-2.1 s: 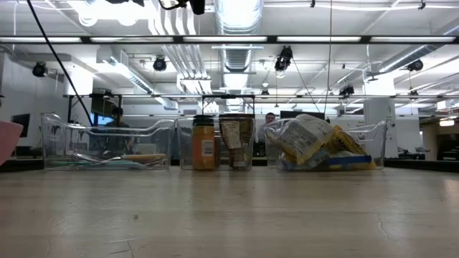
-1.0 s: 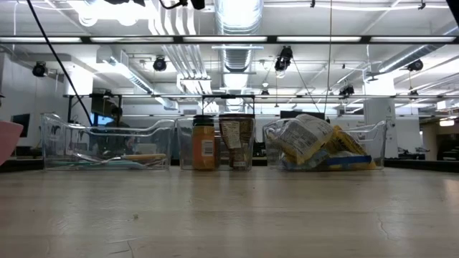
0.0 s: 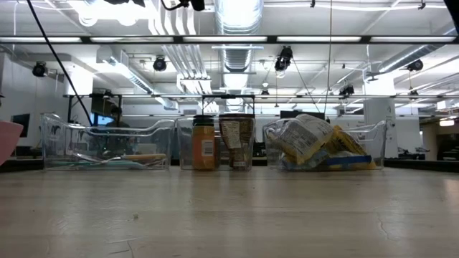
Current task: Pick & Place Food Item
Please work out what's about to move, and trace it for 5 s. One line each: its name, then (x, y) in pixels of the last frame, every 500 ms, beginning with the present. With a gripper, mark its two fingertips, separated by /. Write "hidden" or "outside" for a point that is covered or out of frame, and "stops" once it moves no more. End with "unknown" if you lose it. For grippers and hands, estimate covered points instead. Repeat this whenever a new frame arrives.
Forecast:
robot's left gripper: outside outside outside outside outside outside outside outside outside outside (215, 3)/outside

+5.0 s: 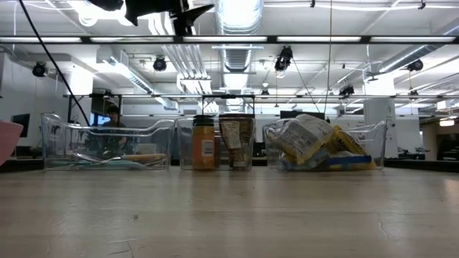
small red box: hidden hidden hidden (232, 62) (227, 99) (224, 126) (225, 145) (225, 153) stops
robot's left gripper: (215, 3)/outside (194, 6)/outside (181, 8)/outside outside (158, 5)/outside (155, 2)/outside (155, 3)/outside (155, 3)/outside (155, 3)/outside outside outside
robot's right gripper: outside outside (236, 0)/(246, 11) (230, 50)/(240, 58) (224, 99)/(235, 103) (221, 118)/(233, 121) (219, 135)/(231, 138) (217, 143)/(234, 147) (218, 127)/(239, 133) (218, 61)/(235, 72) outside/(254, 11)

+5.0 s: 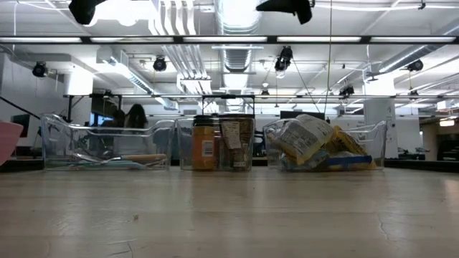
robot's left gripper: outside (110, 7)/outside outside (72, 17)/outside (101, 49)/(74, 12) (112, 69)/(85, 33) (101, 74)/(73, 46) (95, 74)/(63, 44) (96, 72)/(61, 47) stops
robot's right gripper: outside/(254, 11) outside/(286, 4) outside outside outside outside/(348, 8) outside/(348, 14) (379, 7)/(349, 39) outside/(353, 29) outside/(369, 15) outside/(374, 23)

